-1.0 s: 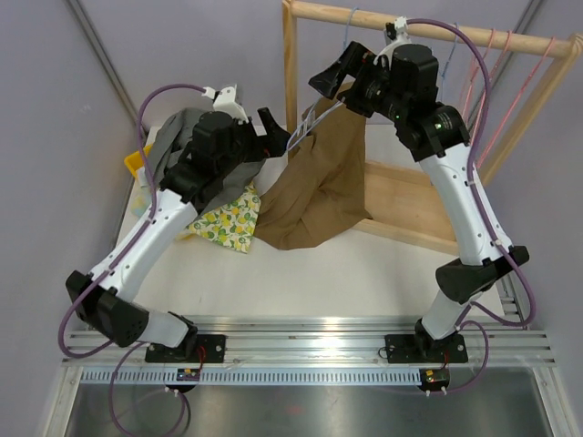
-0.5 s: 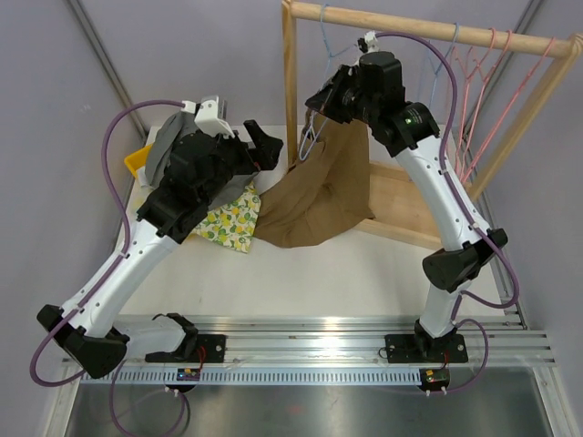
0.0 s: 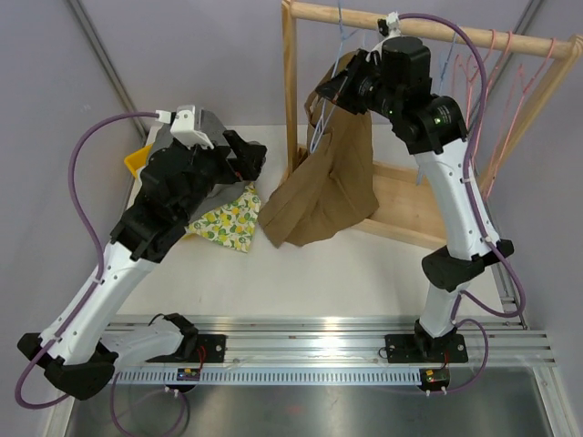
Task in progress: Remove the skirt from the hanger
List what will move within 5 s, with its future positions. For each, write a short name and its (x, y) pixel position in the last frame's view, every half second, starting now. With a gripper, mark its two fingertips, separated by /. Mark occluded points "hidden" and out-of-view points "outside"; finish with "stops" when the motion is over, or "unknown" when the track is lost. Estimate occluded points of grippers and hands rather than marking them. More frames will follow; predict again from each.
brown pleated skirt: (325, 168) (346, 177) (348, 192) (332, 194) (311, 235) (321, 237) (293, 185) (218, 170) (204, 177) (211, 188) (208, 188)
light blue wire hanger: (333, 84) (353, 98) (362, 103) (360, 111) (340, 116) (352, 114) (432, 146) (447, 152) (423, 163) (423, 115) (398, 87)
robot's left gripper: (231, 148)/(265, 147) (287, 183)/(315, 201) (326, 178)/(354, 199) (328, 177)/(329, 177) (334, 217)/(335, 218) (347, 235)/(348, 236) (246, 154)/(247, 154) (154, 95)/(155, 95) (120, 103)/(153, 86) (145, 172)/(174, 154) (159, 218)/(191, 205)
robot's right gripper: (320, 91)/(320, 91) (333, 109)/(333, 109) (343, 114)/(343, 114) (346, 127)/(346, 127) (342, 124)/(342, 124) (357, 113)/(357, 113) (442, 159)/(442, 159) (475, 171)/(475, 171) (433, 175)/(433, 175) (433, 111)/(433, 111) (403, 93)/(403, 93)

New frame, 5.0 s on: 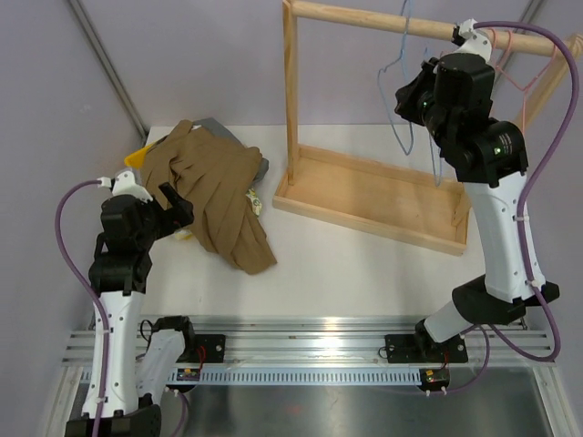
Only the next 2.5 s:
light blue wire hanger: (398, 86) (402, 96) (386, 91) (388, 85) (399, 93) (401, 96)
robot's left gripper: (159, 216)/(190, 203) (164, 227)/(195, 215) (173, 224)/(203, 215) (167, 229)/(199, 222) (176, 230)/(208, 223) (185, 235)/(216, 230)
robot's right gripper: (402, 93)/(402, 93) (389, 112)/(423, 128) (434, 208)/(461, 215) (429, 239)/(458, 244) (413, 240)/(444, 242) (415, 242)/(445, 244)

